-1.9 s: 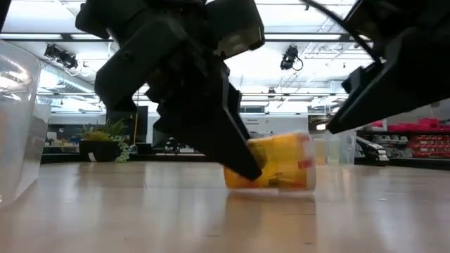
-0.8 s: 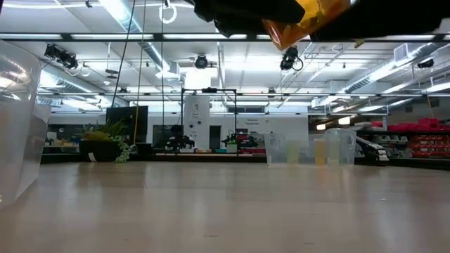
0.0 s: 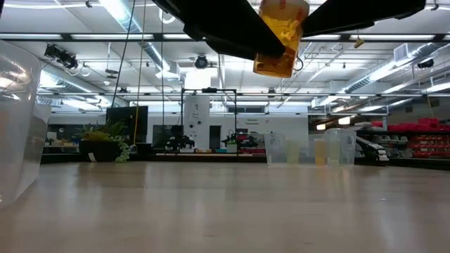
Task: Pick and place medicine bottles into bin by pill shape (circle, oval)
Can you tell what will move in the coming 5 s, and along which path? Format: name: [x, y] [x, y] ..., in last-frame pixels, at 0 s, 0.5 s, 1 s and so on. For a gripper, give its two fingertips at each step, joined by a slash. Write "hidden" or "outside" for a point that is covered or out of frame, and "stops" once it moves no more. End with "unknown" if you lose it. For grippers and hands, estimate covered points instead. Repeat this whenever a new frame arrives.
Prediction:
orange pill bottle with white cap: [280, 35] [275, 44] [266, 54] hidden hidden hidden hidden hidden [4, 135] stops
robot's left gripper: [279, 61]/[283, 54] [277, 65]/[280, 58] [268, 75]/[271, 68] [176, 56]/[156, 36] [63, 52]/[8, 22] outside outside outside outside outside [98, 24]/[79, 16]
robot's right gripper: [302, 32]/[297, 35] [282, 37]/[280, 41] [325, 66]/[319, 67] [340, 90]/[333, 90] [334, 85]/[328, 86] [332, 86]/[326, 87] [332, 86]/[326, 87] [332, 86]/[326, 87] [332, 86]/[326, 87] [335, 92]/[327, 93] [323, 36]/[315, 41]

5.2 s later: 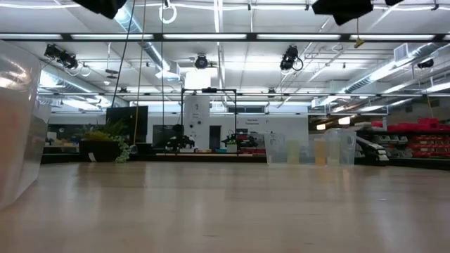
robot's left gripper: [110, 15]/[98, 10] [94, 40]/[93, 40] [125, 30]/[125, 30] [119, 16]/[119, 15] outside outside outside [124, 5]/[124, 5] outside [123, 18]/[123, 18] [122, 46]/[122, 46]
robot's right gripper: [323, 8]/[313, 14] [314, 14]/[308, 18] [329, 18]/[326, 21] [335, 17]/[332, 19] outside/[341, 1] outside/[341, 1] outside outside outside outside [339, 19]/[339, 19]

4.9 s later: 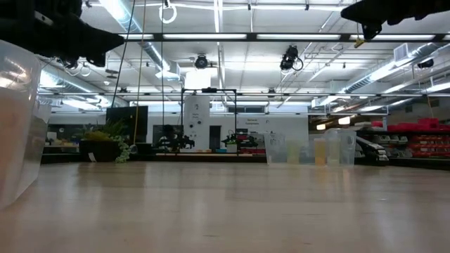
robot's left gripper: [124, 40]/[123, 40] [121, 61]/[121, 61] [120, 61]/[120, 61] [119, 70]/[119, 70] [111, 99]/[111, 98] [113, 95]/[111, 95] stops
robot's right gripper: [340, 14]/[340, 14] [344, 43]/[344, 43] [347, 61]/[347, 61] [342, 73]/[342, 73] [342, 83]/[342, 83] stops

